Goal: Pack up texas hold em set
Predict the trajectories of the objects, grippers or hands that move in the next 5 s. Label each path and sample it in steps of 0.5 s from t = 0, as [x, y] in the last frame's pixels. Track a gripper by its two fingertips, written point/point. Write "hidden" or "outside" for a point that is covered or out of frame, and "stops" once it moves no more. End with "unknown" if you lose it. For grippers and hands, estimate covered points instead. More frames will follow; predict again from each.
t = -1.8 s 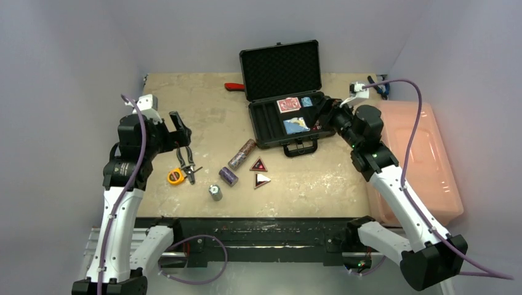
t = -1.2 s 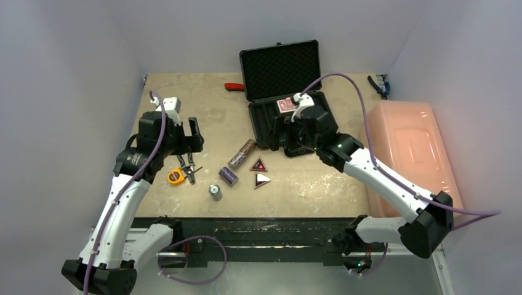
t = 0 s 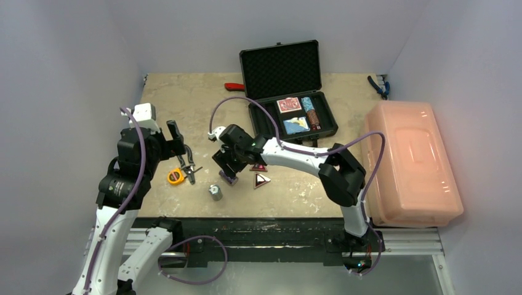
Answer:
robot's right gripper: [226, 174]/[236, 164] [226, 179]/[233, 171] [226, 181]/[233, 173] [226, 183]/[233, 175] [227, 183]/[232, 176] [218, 170]/[225, 163] [226, 130]/[234, 125] [249, 102]/[258, 100] [253, 114]/[262, 112] [258, 128]/[267, 126] [258, 129]/[267, 128]

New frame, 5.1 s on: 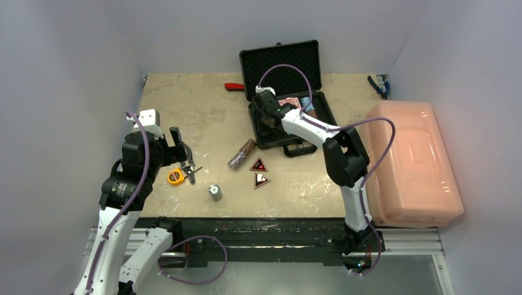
robot's left gripper: [158, 148]/[184, 144] [158, 148]/[184, 144] [158, 148]/[184, 144] [157, 148]/[183, 144] [158, 148]/[183, 144] [162, 149]/[187, 145] [186, 168]/[210, 165] [202, 185]/[222, 184] [207, 190]/[223, 189] [212, 192]/[221, 191] [211, 191]/[220, 191]
robot's right gripper: [258, 130]/[267, 128] [255, 125]/[269, 123] [257, 106]/[260, 106] [260, 118]/[262, 118] [262, 120]/[263, 120] [259, 120]/[271, 117] [263, 119]/[282, 116] [270, 129]/[292, 125] [271, 130]/[293, 125] [271, 130]/[293, 126] [271, 138]/[292, 132]

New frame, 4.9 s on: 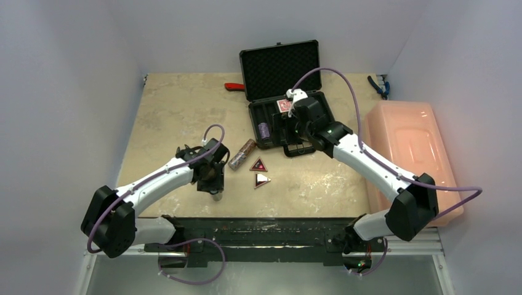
green poker chip stack: [215, 192] [219, 177] [224, 163] [240, 167] [244, 173] [244, 174] [244, 174] [244, 173] [240, 161] [238, 133] [240, 109]
robot's left gripper: [212, 192]/[221, 191] [214, 175]/[222, 176] [220, 159]/[229, 163] [237, 162]/[243, 166] [239, 168]/[245, 172] [239, 169]/[244, 173] [239, 168]/[244, 173] [232, 160]/[245, 170] [210, 146]/[230, 155] [193, 140]/[216, 148] [192, 140]/[215, 147]
robot's right gripper: [270, 137]/[291, 131] [269, 145]/[289, 137] [254, 171]/[267, 151] [250, 187]/[256, 162] [240, 191]/[245, 169] [238, 181]/[241, 167] [238, 179]/[241, 168] [238, 180]/[241, 169] [238, 172]/[243, 162] [231, 137]/[239, 130] [240, 113]/[249, 109]

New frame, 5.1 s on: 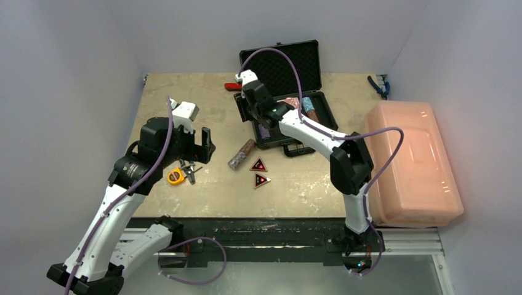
green poker chip stack: [241, 103] hidden hidden hidden hidden hidden [260, 116] [260, 116] [260, 116] [260, 117] [263, 125]
robot's right gripper: [242, 110]/[250, 107] [250, 110]/[258, 107] [255, 113]/[263, 110] [255, 115]/[263, 113] [255, 115]/[263, 114] [254, 118]/[268, 116] [255, 114]/[267, 112] [252, 102]/[261, 101] [254, 106]/[259, 106] [257, 108]/[260, 107] [259, 115]/[263, 114]

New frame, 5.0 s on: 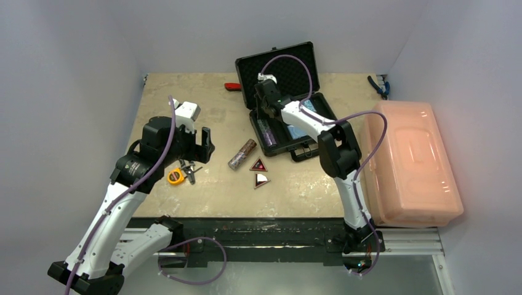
robot's left gripper: [193, 141]/[214, 147] [193, 141]/[214, 147] [197, 141]/[220, 148] [217, 155]/[237, 161] [226, 159]/[243, 165] [231, 159]/[242, 164] [234, 161]/[241, 164] [233, 162]/[246, 167] [235, 166]/[245, 170] [237, 165]/[246, 170] [240, 168]/[245, 171]
robot's right gripper: [259, 115]/[263, 115] [256, 116]/[271, 114] [263, 117]/[281, 116] [273, 137]/[291, 136] [280, 142]/[299, 141] [280, 142]/[299, 141] [279, 144]/[297, 143] [279, 145]/[297, 144] stops

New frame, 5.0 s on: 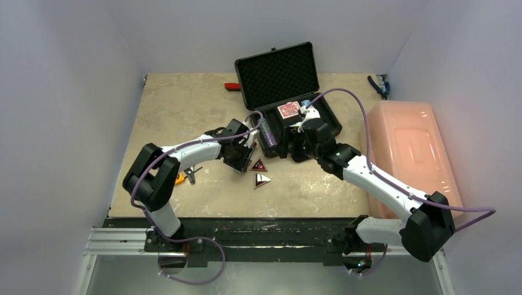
grey-brown poker chip stack: [241, 165] [248, 160] [255, 152] [257, 147] [258, 147] [258, 147] [258, 147] [260, 149] [264, 145] [273, 135] [281, 134]
robot's left gripper: [240, 168]/[246, 171] [243, 163]/[249, 166] [250, 158]/[255, 161] [253, 153]/[259, 156] [257, 151]/[262, 154] [258, 150]/[263, 153] [260, 150]/[265, 153] [252, 147]/[268, 156] [224, 136]/[247, 143] [200, 134]/[226, 142] [200, 142]/[223, 150]
robot's right gripper: [276, 148]/[293, 146] [274, 143]/[292, 142] [271, 133]/[288, 138] [261, 137]/[275, 143] [254, 141]/[266, 147] [254, 141]/[263, 146] [256, 142]/[262, 145] [258, 144]/[265, 146] [257, 137]/[266, 137] [263, 127]/[273, 125] [276, 126]/[285, 122]

